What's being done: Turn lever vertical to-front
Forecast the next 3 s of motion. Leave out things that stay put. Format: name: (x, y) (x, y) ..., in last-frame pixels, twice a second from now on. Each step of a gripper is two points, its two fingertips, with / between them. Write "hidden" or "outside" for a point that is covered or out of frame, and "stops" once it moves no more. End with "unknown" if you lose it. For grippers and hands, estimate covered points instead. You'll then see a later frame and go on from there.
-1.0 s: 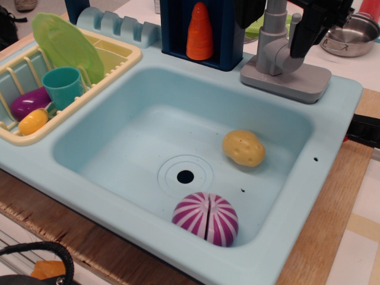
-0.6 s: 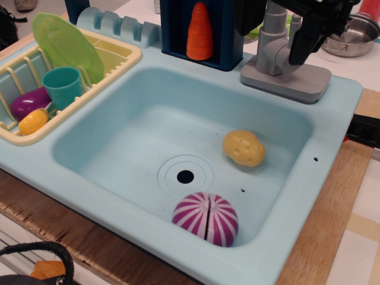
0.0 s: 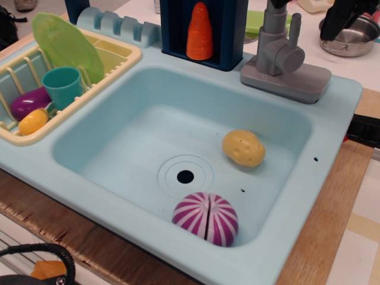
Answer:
gray faucet lever: (294, 33) (292, 34) (284, 37) (283, 37) (277, 40) (269, 53) (268, 56)
black robot gripper: (277, 8)/(325, 40) (292, 12)/(335, 42) (296, 42)/(315, 56) (296, 51)/(306, 58) (282, 43)/(289, 48) (222, 64)/(230, 69) (229, 69)/(237, 74)

